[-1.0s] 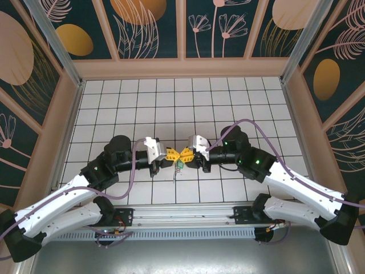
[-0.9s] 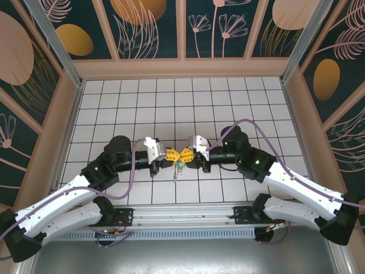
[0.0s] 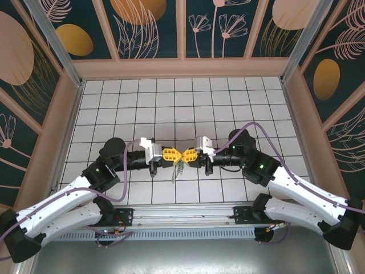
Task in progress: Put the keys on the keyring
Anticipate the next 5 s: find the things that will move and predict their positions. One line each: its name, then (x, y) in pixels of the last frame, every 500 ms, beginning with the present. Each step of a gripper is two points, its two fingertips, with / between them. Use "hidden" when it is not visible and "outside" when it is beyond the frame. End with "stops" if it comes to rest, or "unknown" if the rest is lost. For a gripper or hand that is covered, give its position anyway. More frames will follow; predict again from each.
metal keyring holder: (176, 169) (178, 167) (180, 168) (182, 168) (179, 166) (180, 166) (182, 167) (182, 168) (179, 171) (177, 163) (175, 152)
key with green tag: (181, 164) (183, 162) (183, 158) (183, 156) (181, 159) (181, 155) (182, 151) (184, 156) (183, 156) (180, 159) hidden
robot's left gripper: (181, 155)/(181, 155) (179, 147)/(181, 153) (179, 153)/(180, 154) (178, 151)/(180, 156) (181, 154)/(181, 154) (181, 154)/(181, 154) (180, 154)/(180, 154) (180, 154)/(180, 154) (180, 155)/(180, 155) (175, 150)/(175, 150) (172, 141)/(172, 141)
robot's right gripper: (182, 158)/(182, 158) (183, 154)/(183, 154) (183, 155)/(183, 155) (182, 156)/(182, 156) (183, 156)/(183, 156) (183, 157)/(184, 153) (184, 157)/(185, 153) (186, 155)/(186, 155) (182, 156)/(182, 156) (186, 149)/(188, 142) (190, 142)/(204, 126)

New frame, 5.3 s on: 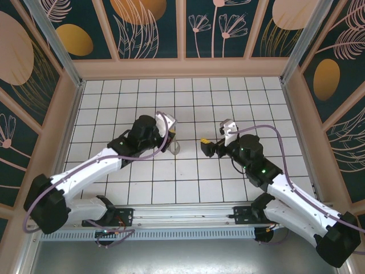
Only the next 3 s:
metal keyring holder: (173, 145) (192, 130) (188, 132) (185, 138) (183, 145) stops
key with green tag: hidden hidden (190, 128) (185, 140) (180, 152) (179, 156) (179, 156)
robot's left gripper: (173, 132)/(173, 132) (189, 119)/(189, 119) (185, 130)/(185, 130) (171, 158)/(171, 158) (165, 156)/(171, 159) (127, 123)/(147, 124) (92, 125)/(114, 118)
robot's right gripper: (202, 138)/(220, 127) (206, 135)/(224, 125) (208, 133)/(226, 124) (207, 133)/(225, 124) (211, 130)/(231, 123) (241, 121)/(262, 120) (243, 130)/(262, 130)

